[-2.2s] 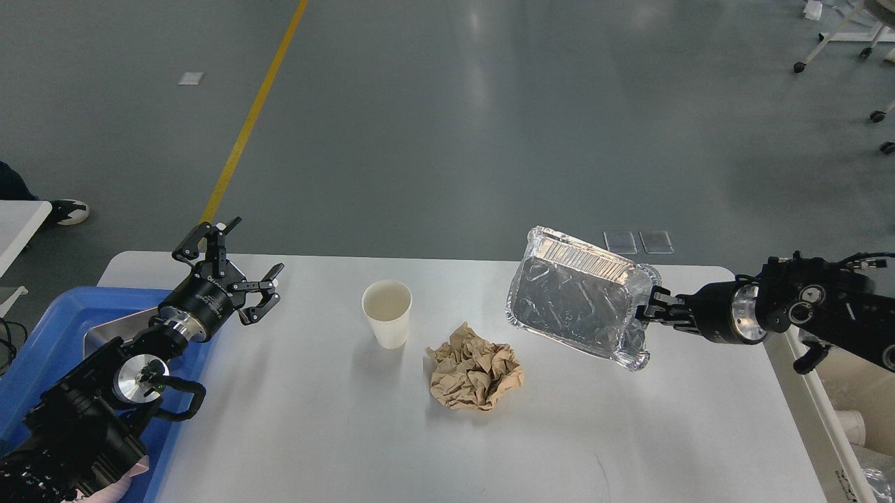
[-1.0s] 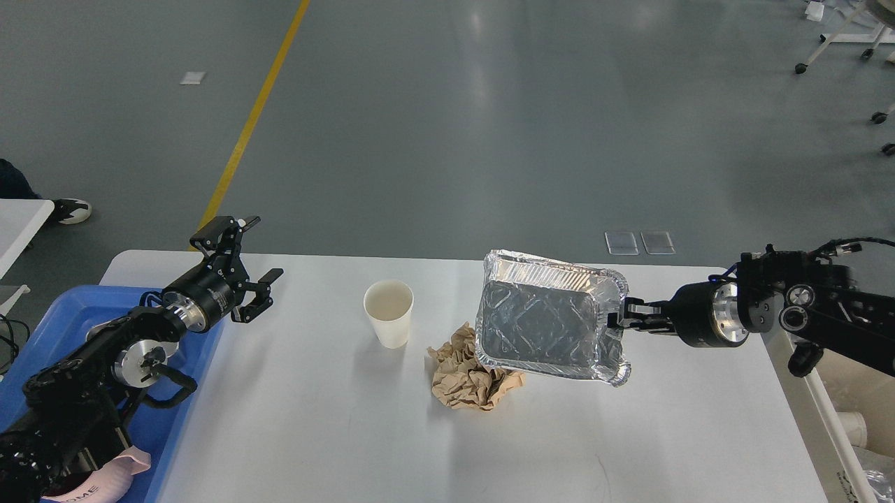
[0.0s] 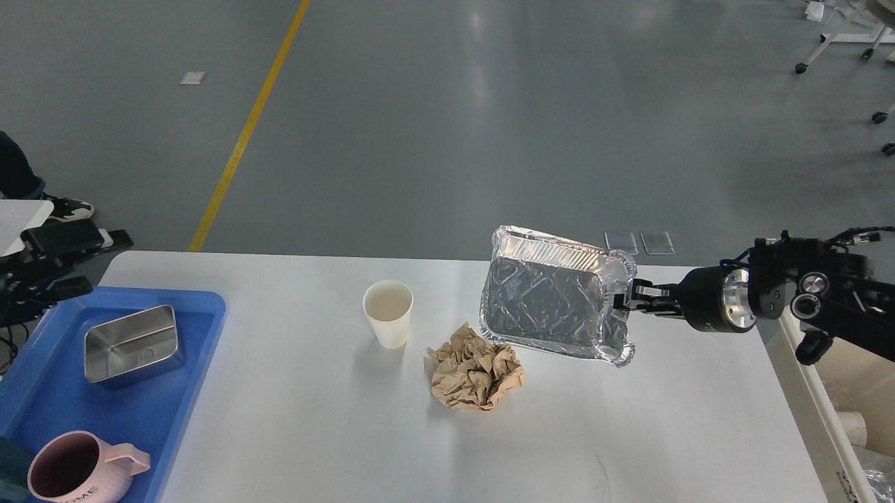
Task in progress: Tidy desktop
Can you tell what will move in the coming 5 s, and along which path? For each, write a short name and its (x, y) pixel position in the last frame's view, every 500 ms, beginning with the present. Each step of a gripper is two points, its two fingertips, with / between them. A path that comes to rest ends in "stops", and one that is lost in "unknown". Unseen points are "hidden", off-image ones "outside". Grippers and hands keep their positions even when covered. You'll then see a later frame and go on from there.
aluminium foil tray: (558, 295) (568, 281) (563, 283) (566, 287) (565, 302) (565, 302) (568, 300) (571, 298) (571, 291) (570, 282) (565, 291)
white paper cup: (387, 313) (387, 313) (387, 313) (387, 313) (387, 313) (389, 313) (384, 314) (380, 316) (260, 284) (104, 242) (55, 194)
robot's left gripper: (131, 238)/(95, 280) outside (89, 224)/(34, 256) (280, 254)/(235, 278) (383, 281)/(337, 300) (391, 296)/(345, 314) (372, 324)/(365, 326) (364, 323)/(364, 323) (291, 298)/(291, 298) (114, 256)/(114, 256) outside

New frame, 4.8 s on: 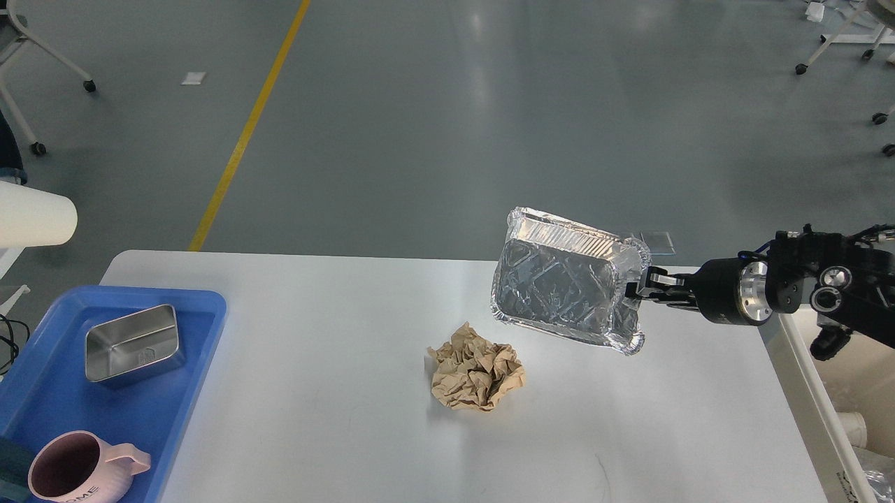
aluminium foil tray: (569, 279) (556, 311) (532, 349) (503, 356) (491, 351) (489, 340) (490, 336) (493, 337) (499, 332) (509, 316) (515, 301)
white paper cup: (11, 214) (138, 158) (297, 133) (445, 190) (523, 254) (527, 295) (522, 322) (543, 350) (560, 361) (571, 350) (575, 336)
robot's left gripper: outside (11, 171)/(11, 171) (270, 141)/(268, 142) (439, 190)/(433, 190) (523, 247)/(516, 246) (508, 275)/(502, 273) (523, 282)/(466, 274) (524, 217)/(466, 225) (406, 152)/(365, 187) (165, 177)/(160, 230) outside
robot's right gripper: (623, 287)/(623, 287) (615, 292)/(615, 292) (586, 341)/(586, 341) (551, 348)/(551, 348) (542, 340)/(542, 340) (543, 327)/(543, 327) (543, 326)/(543, 326) (548, 326)/(548, 326) (549, 324)/(549, 324) (564, 313)/(564, 313) (569, 298)/(569, 298)

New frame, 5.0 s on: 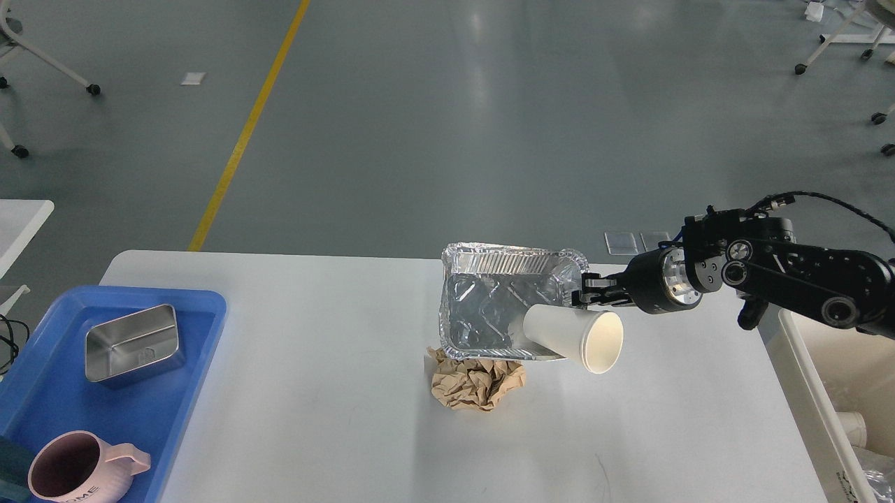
aluminium foil tray: (515, 302) (523, 292) (522, 289) (521, 286) (522, 285) (529, 289) (538, 286) (548, 284) (550, 282) (552, 282) (561, 280)
white paper cup: (575, 337) (583, 328) (582, 327) (581, 325) (582, 324) (587, 327) (598, 326) (607, 324) (608, 324) (611, 323) (618, 323)
robot's left gripper: outside outside outside outside (119, 223)/(68, 257) (290, 269)/(242, 291) (414, 309)/(367, 325) (456, 345)/(409, 362) (462, 350)/(421, 378) (459, 358)/(429, 376) (452, 374)/(452, 374)
robot's right gripper: (569, 299)/(569, 299) (578, 290)/(578, 290) (577, 285)/(577, 285) (573, 285)/(573, 285) (577, 284)/(577, 284) (584, 288)/(584, 288) (594, 286)/(594, 286) (603, 285)/(603, 285) (605, 285)/(605, 285) (607, 285)/(607, 285) (614, 284)/(614, 284)

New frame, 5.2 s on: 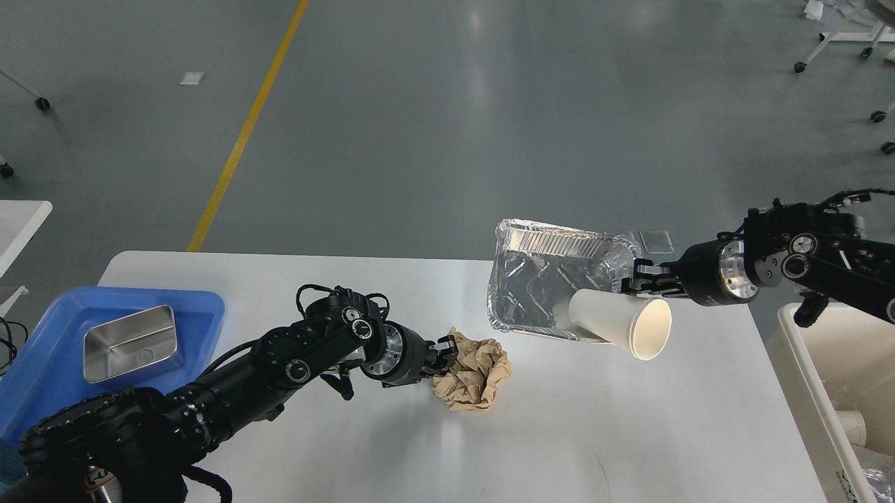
aluminium foil tray: (564, 279) (564, 279) (561, 281) (560, 280) (558, 279) (553, 279) (534, 277) (528, 278) (522, 274) (527, 274) (549, 268)
white paper cup: (621, 323) (621, 323) (619, 324) (617, 323) (615, 321) (608, 317) (589, 314) (582, 314) (579, 306) (589, 308) (612, 305)
crumpled brown paper: (470, 370) (400, 333) (275, 272) (183, 189) (168, 95) (396, 92) (520, 164) (541, 235) (523, 252) (516, 268) (533, 267)
robot's left gripper: (446, 370)/(446, 370) (387, 338)/(387, 338) (263, 263)/(263, 263) (123, 221)/(123, 221) (118, 77)/(118, 77) (359, 80)/(359, 80) (482, 149)/(482, 149) (511, 222)/(511, 222) (515, 233)/(463, 247) (506, 164)/(481, 220) (410, 16)/(446, 85)
robot's right gripper: (618, 284)/(618, 284) (619, 285)/(619, 285) (617, 286)/(617, 286) (616, 284)/(616, 284) (613, 283)/(613, 283) (612, 281)/(612, 281) (593, 278)/(593, 278) (583, 277)/(583, 277) (579, 271)/(579, 271) (582, 272)/(582, 272) (594, 269)/(594, 269)

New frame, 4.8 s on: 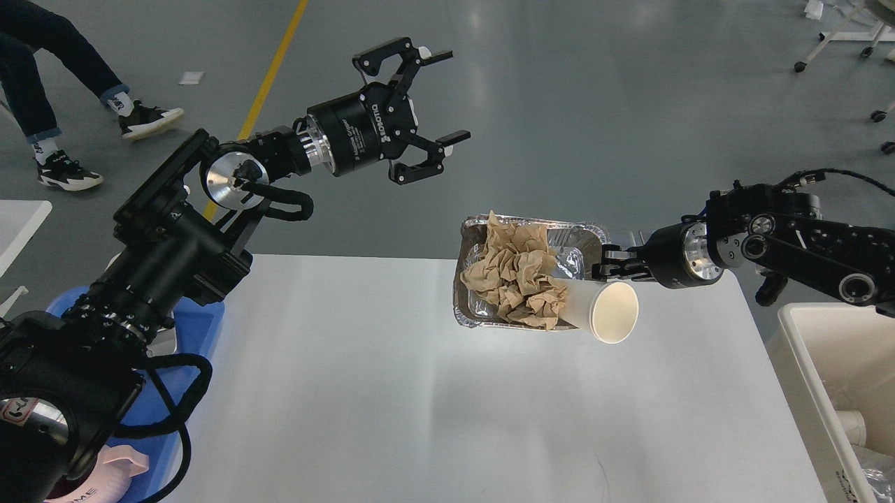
aluminium foil tray: (530, 272) (584, 259) (638, 246) (758, 247) (868, 262) (894, 291) (894, 332) (894, 364) (891, 402) (887, 433) hidden
white paper cup: (594, 307) (645, 301) (695, 295) (804, 302) (880, 310) hidden (894, 390) (891, 407) (878, 428) (867, 442) hidden
crumpled brown paper: (515, 272) (568, 256) (622, 240) (750, 232) (858, 237) hidden (894, 335) (894, 345) (869, 368) (853, 414) (889, 499)
robot's left gripper: (459, 61)/(472, 134) (342, 48)/(394, 92) (287, 164)/(338, 189) (272, 190)/(323, 215) (272, 201)/(321, 227) (256, 205)/(305, 231) (241, 203)/(290, 230) (226, 206)/(276, 233) (225, 203)/(275, 230) (227, 199)/(277, 226) (214, 193)/(265, 221)
robot's right gripper: (589, 270)/(589, 270) (614, 267)/(614, 267) (669, 262)/(669, 262) (814, 279)/(814, 279) outside outside outside outside outside outside outside

